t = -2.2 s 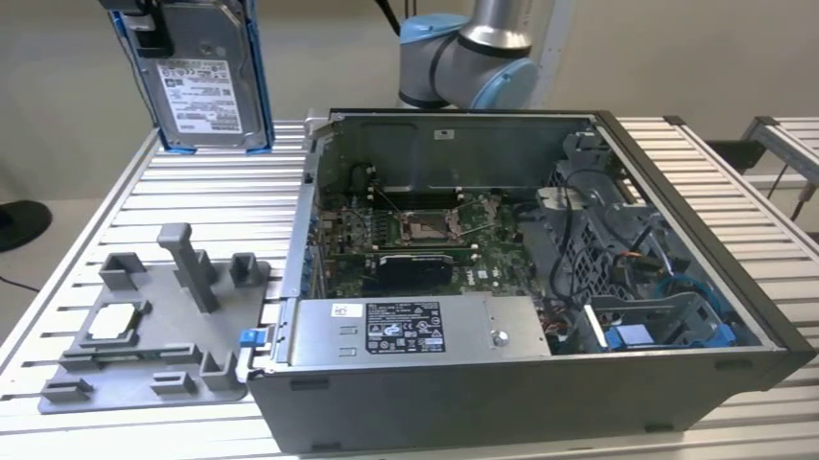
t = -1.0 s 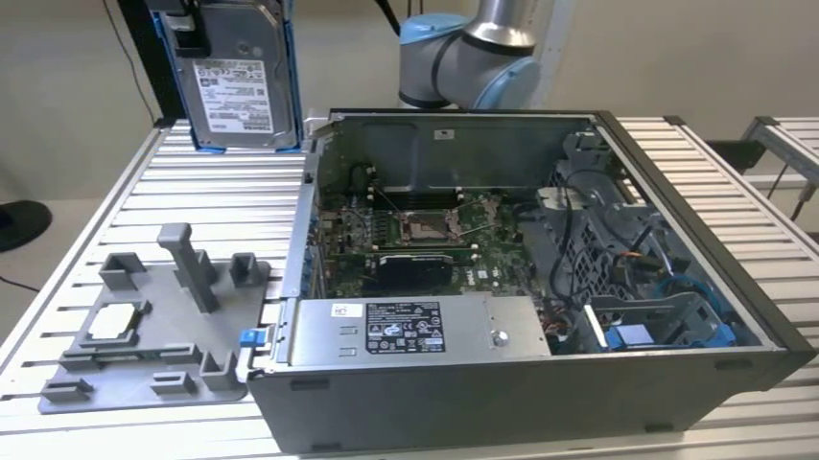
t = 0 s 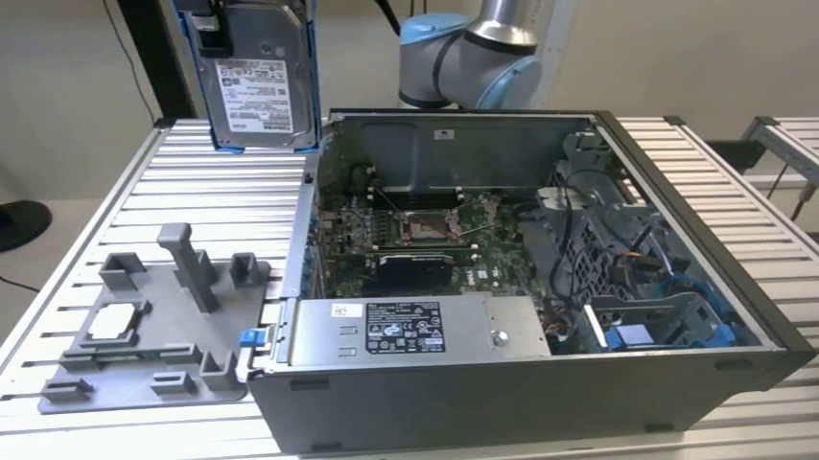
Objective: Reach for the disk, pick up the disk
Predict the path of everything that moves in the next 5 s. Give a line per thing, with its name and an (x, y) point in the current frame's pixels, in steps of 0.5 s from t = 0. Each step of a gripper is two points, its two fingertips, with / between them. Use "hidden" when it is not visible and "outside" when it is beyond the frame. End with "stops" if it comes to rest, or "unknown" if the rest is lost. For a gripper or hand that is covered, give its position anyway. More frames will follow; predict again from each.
hard disk in blue caddy: (253, 70) (264, 70) (274, 70) (284, 70) (293, 70) (302, 70) (311, 70) (322, 70) (338, 70) (357, 70) (377, 70)
black robot gripper: (216, 55)/(221, 45) (227, 55)/(232, 45) (237, 55)/(242, 45) (247, 55)/(252, 45) (256, 55)/(261, 45) (266, 55)/(270, 45) (275, 55)/(279, 45) (287, 55)/(291, 45) (305, 55)/(308, 45) (326, 55)/(328, 45) (348, 55)/(349, 45)

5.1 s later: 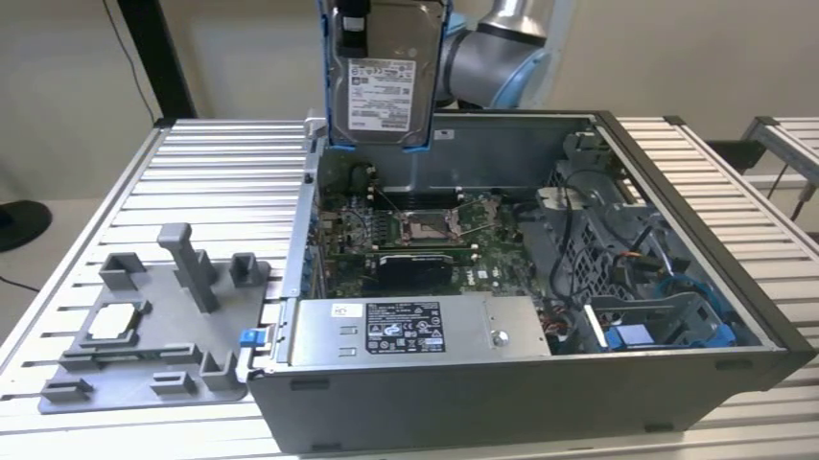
hard disk in blue caddy: (381, 70) (398, 70) (416, 70) (434, 70) (449, 70) (463, 70) (478, 69) (492, 69) (507, 69) (520, 69) (532, 66)
black robot gripper: (352, 55)/(353, 45) (369, 55)/(370, 45) (389, 55)/(390, 45) (408, 55)/(408, 45) (425, 55)/(425, 45) (442, 55)/(440, 45) (457, 55)/(456, 45) (474, 55)/(472, 45) (490, 55)/(488, 45) (505, 55)/(503, 44) (518, 53)/(515, 42)

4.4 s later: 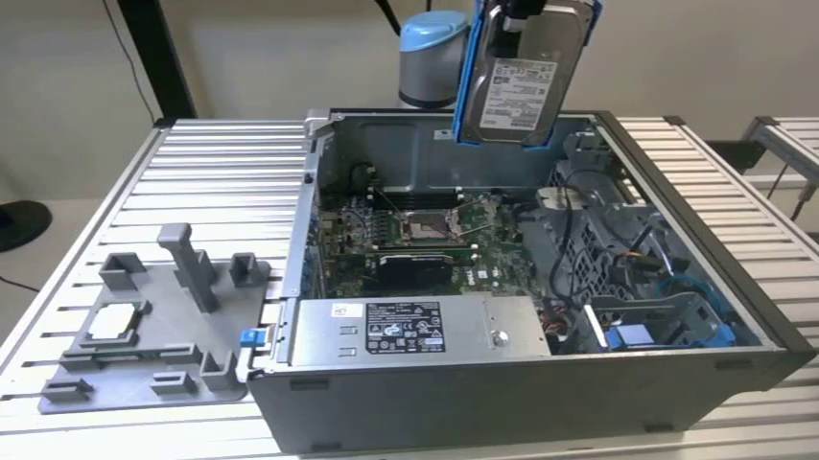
hard disk in blue caddy: (518, 69) (529, 67) (541, 65) (552, 62) (563, 60) (567, 52) (573, 46) (582, 44) (594, 44) (609, 45) (626, 47)
black robot gripper: (503, 55)/(500, 45) (515, 53)/(512, 43) (527, 51)/(524, 41) (539, 49)/(536, 39) (552, 47)/(548, 37) (557, 39)/(553, 29) (563, 32)/(559, 21) (572, 29)/(568, 19) (585, 29)/(580, 18) (602, 30)/(597, 20) (621, 32)/(614, 22)

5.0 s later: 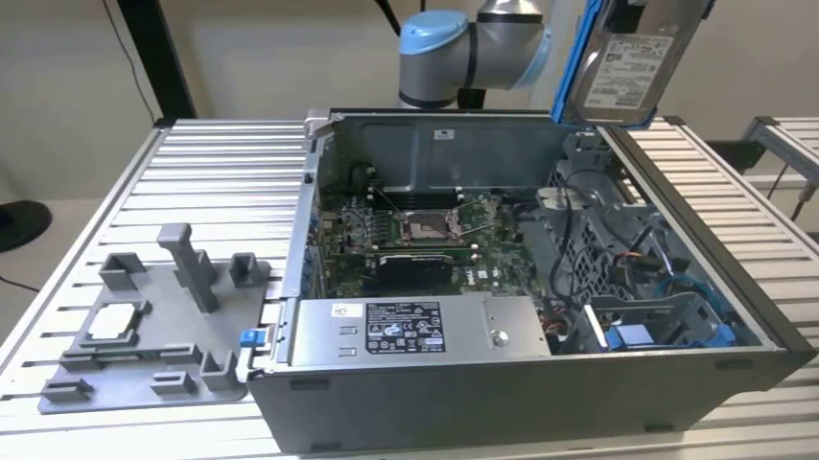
hard disk in blue caddy: (626, 47) (635, 50) (642, 53) (648, 58) (654, 63) (658, 67) (661, 72) (665, 76) (668, 80) (676, 87) (683, 95)
black robot gripper: (621, 32)/(614, 22) (631, 34)/(625, 23) (640, 36)/(633, 26) (646, 41)/(640, 31) (653, 46)/(646, 36) (657, 51)/(650, 41) (661, 56)/(654, 46) (664, 61)/(657, 50) (668, 66)/(660, 55) (676, 73)/(669, 62) (685, 80)/(678, 69)

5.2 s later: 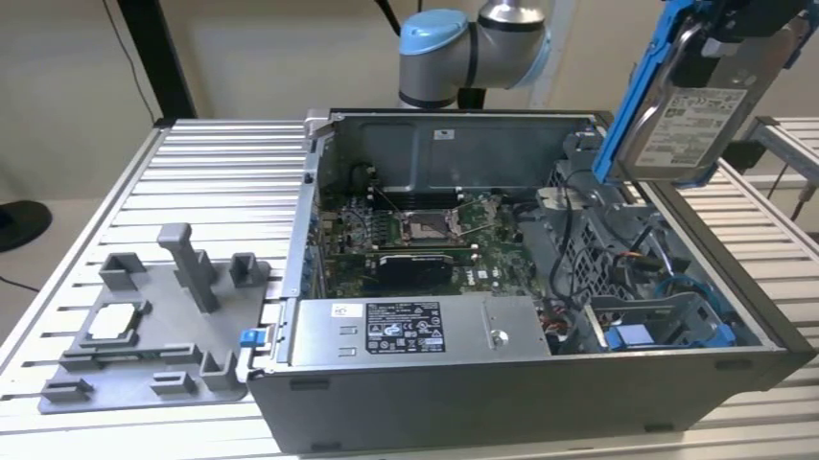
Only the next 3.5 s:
hard disk in blue caddy: (686, 98) (696, 109) (707, 123) (715, 137) (721, 147) (727, 158) (734, 168) (740, 179)
black robot gripper: (690, 84)/(682, 73) (702, 97)/(693, 85) (717, 113)/(707, 99) (729, 128)/(719, 114) (738, 140)/(727, 126) (747, 152)/(736, 137) (755, 164)/(744, 149) (764, 176)/(752, 161)

